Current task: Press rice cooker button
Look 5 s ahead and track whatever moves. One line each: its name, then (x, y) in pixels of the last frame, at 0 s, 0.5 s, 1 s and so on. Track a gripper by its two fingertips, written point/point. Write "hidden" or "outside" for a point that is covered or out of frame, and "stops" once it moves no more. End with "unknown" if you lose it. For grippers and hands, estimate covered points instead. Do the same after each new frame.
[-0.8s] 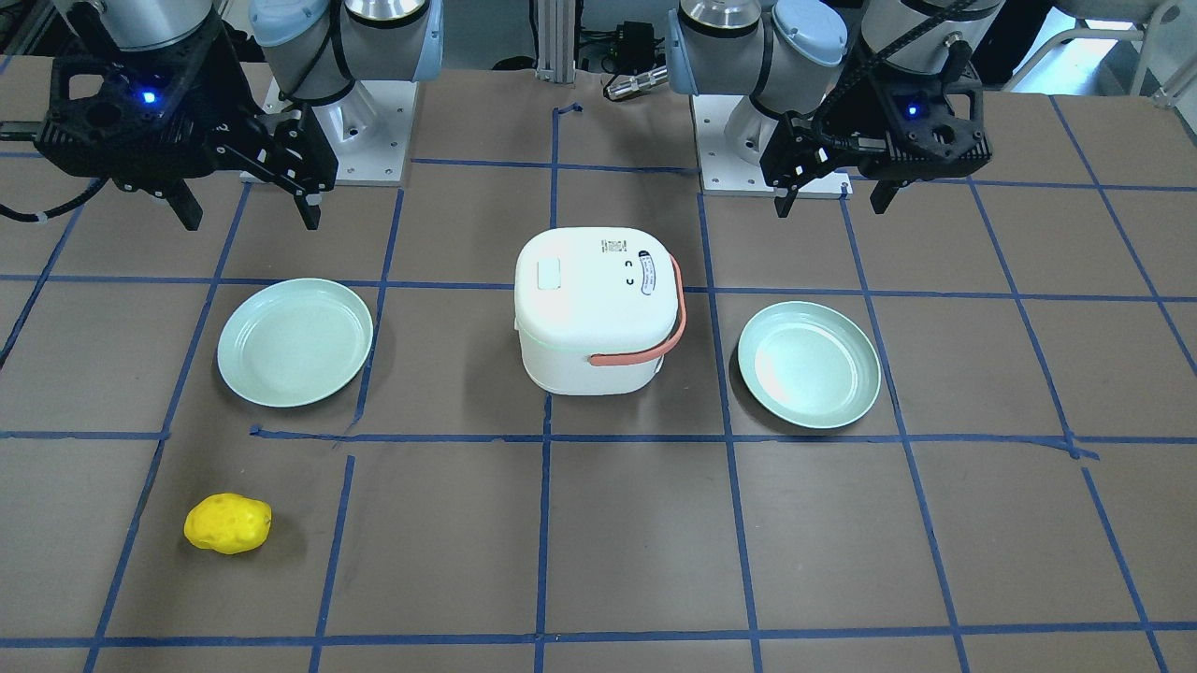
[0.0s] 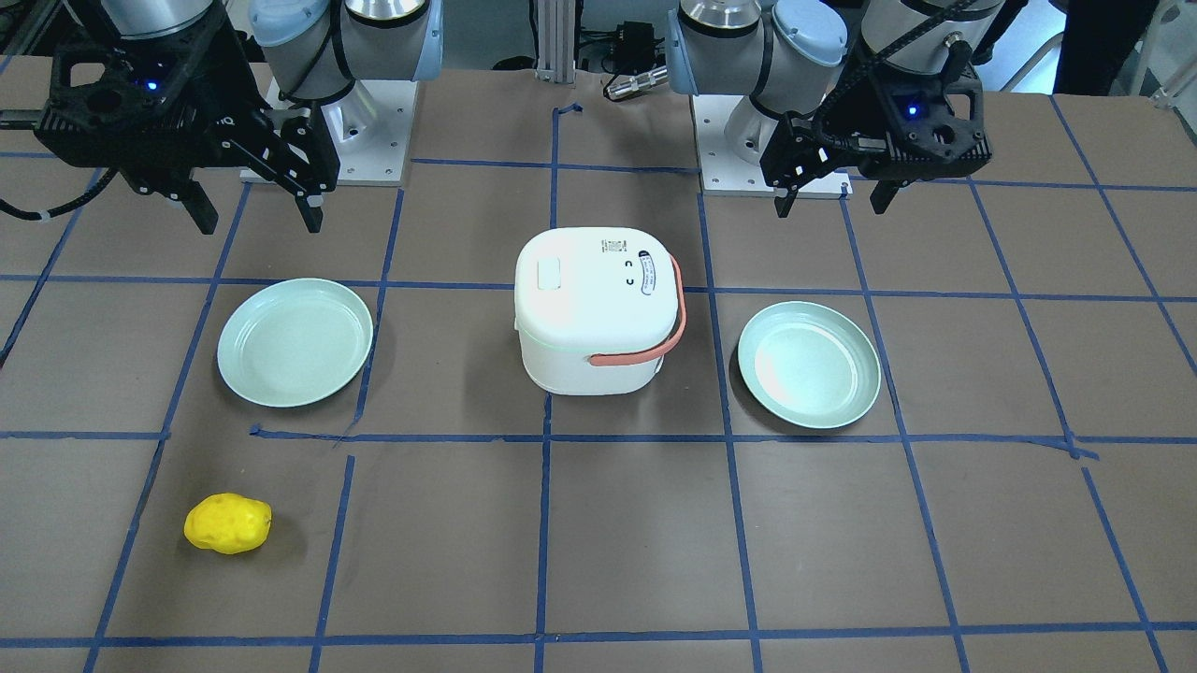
robot's right gripper: (314, 226)/(213, 225) (339, 227)/(307, 229) (456, 229)/(456, 229) (543, 261)/(543, 261) (551, 265)/(551, 264) (546, 266)/(546, 266) (543, 267)/(542, 267) (544, 270)/(544, 270) stops

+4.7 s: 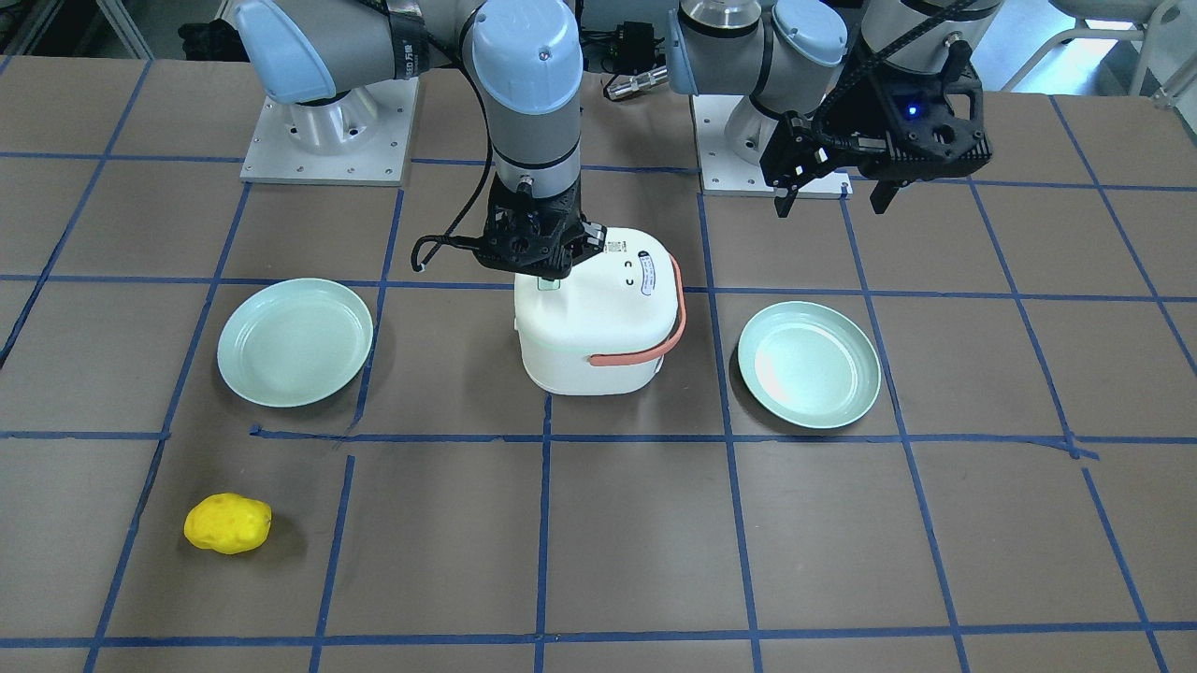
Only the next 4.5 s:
white rice cooker lid: (595, 286) (595, 286) (595, 286) (596, 283) (600, 278) (629, 261) (658, 243) (677, 232) stops
robot's right gripper: (545, 276)/(545, 276) (545, 277)/(545, 277) (545, 277)/(545, 276) (545, 277)/(544, 276) (559, 278)/(524, 272) (538, 266)/(456, 255) (445, 242)/(351, 236) (361, 239)/(257, 238) (306, 238)/(196, 232) (305, 239)/(193, 233)

